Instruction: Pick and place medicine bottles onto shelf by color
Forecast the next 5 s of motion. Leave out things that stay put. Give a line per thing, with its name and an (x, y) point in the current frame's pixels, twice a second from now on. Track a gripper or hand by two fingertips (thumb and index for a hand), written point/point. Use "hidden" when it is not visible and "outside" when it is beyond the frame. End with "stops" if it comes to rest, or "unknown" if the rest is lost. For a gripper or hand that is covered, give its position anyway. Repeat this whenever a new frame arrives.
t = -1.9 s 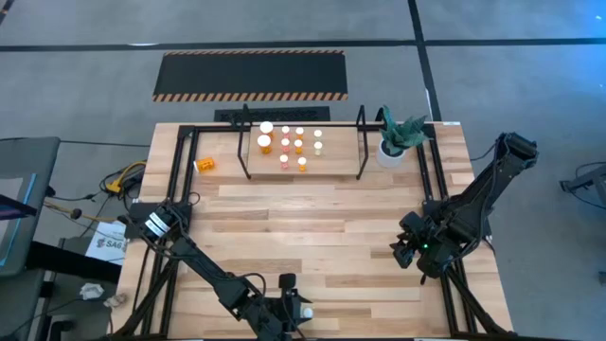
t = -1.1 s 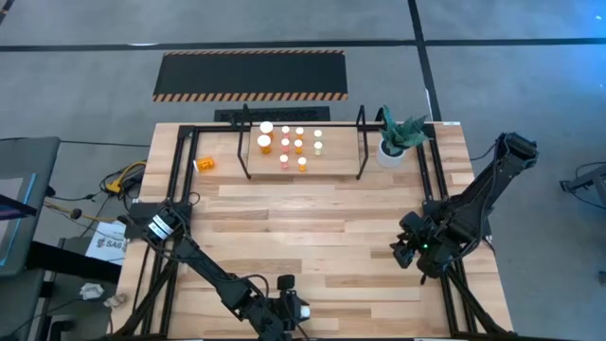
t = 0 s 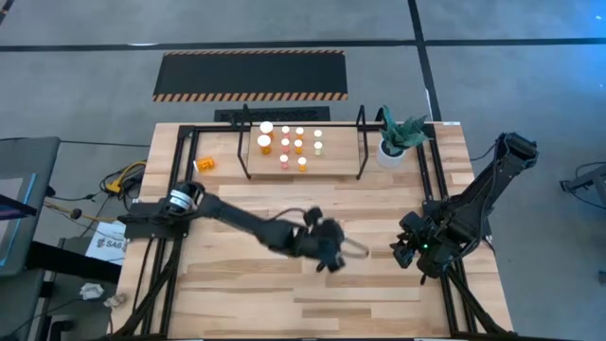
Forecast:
robot's left gripper: (341, 233)/(344, 240) (331, 183)/(336, 187) (323, 161)/(329, 164) (317, 160)/(323, 163) stops

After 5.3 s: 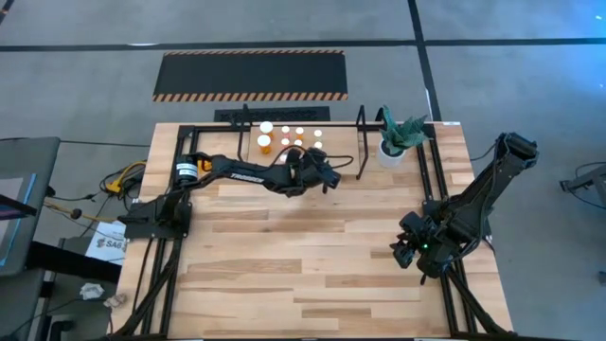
gloved human hand: outside outside outside outside outside outside outside (197, 337)/(192, 330) outside outside (202, 324)/(194, 314)
robot's left gripper: (319, 155)/(328, 160) (320, 140)/(329, 147) (255, 145)/(263, 153) (212, 155)/(220, 166) (207, 149)/(217, 156) (200, 151)/(211, 157) (201, 153)/(213, 157) (202, 157)/(211, 146) (202, 165)/(209, 152) (204, 170)/(204, 157) (205, 171)/(204, 158)

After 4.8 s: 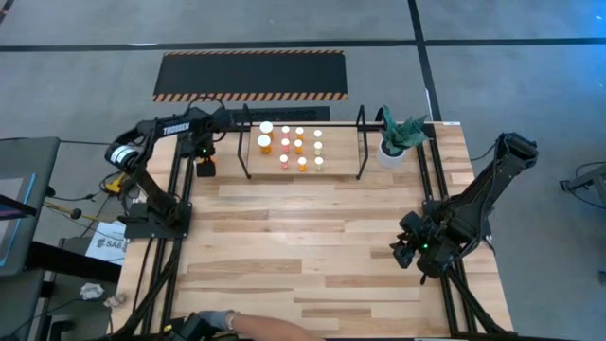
large orange pill bottle: (205, 161) (208, 162) (210, 162) (216, 166) (234, 182) (252, 198) (264, 201) (270, 201) (272, 208) stops
robot's left gripper: (206, 170)/(205, 157) (202, 167)/(202, 158) (206, 165)/(206, 160) (209, 165)/(212, 161) (207, 176)/(211, 171) (237, 189)/(243, 186) (261, 194)/(266, 195) (267, 201)/(272, 203) (269, 207)/(274, 210) (270, 210)/(275, 212) (267, 214)/(278, 220)

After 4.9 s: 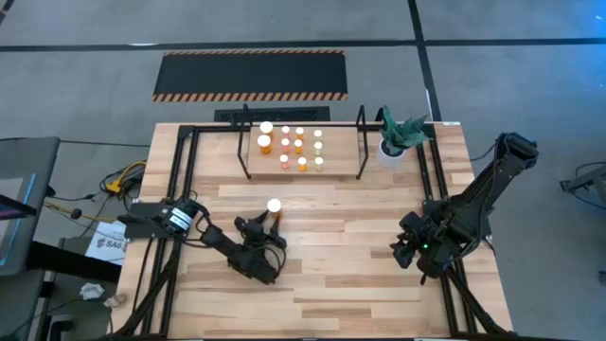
robot's left gripper: (267, 212)/(277, 216) (257, 226)/(269, 230) (255, 224)/(268, 227) (260, 209)/(279, 209) (263, 205)/(287, 205) (261, 203)/(285, 204) (262, 209)/(285, 211) (268, 207)/(283, 208) stops

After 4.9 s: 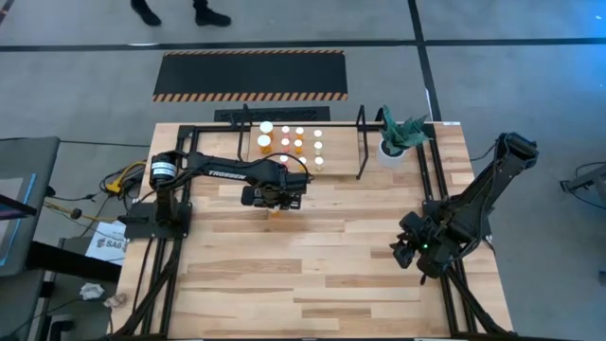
large orange pill bottle: (275, 208) (274, 202) (272, 192) (269, 181) (268, 174) (266, 167) stops
robot's left gripper: (268, 206)/(279, 207) (267, 201)/(278, 202) (266, 191)/(277, 189) (264, 182)/(273, 177) (262, 176)/(270, 169) (261, 168)/(268, 160) stops

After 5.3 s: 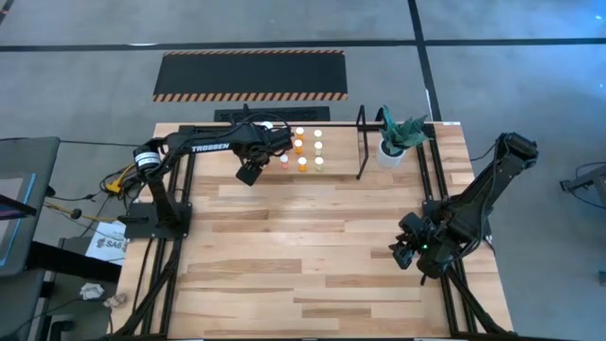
robot's left gripper: (260, 169)/(267, 160) (260, 170)/(268, 158) (262, 167)/(274, 152) (270, 161)/(284, 148) (249, 148)/(268, 149) (202, 172)/(213, 176) (214, 171)/(217, 182) (226, 183)/(228, 196) (231, 186)/(235, 197) stops

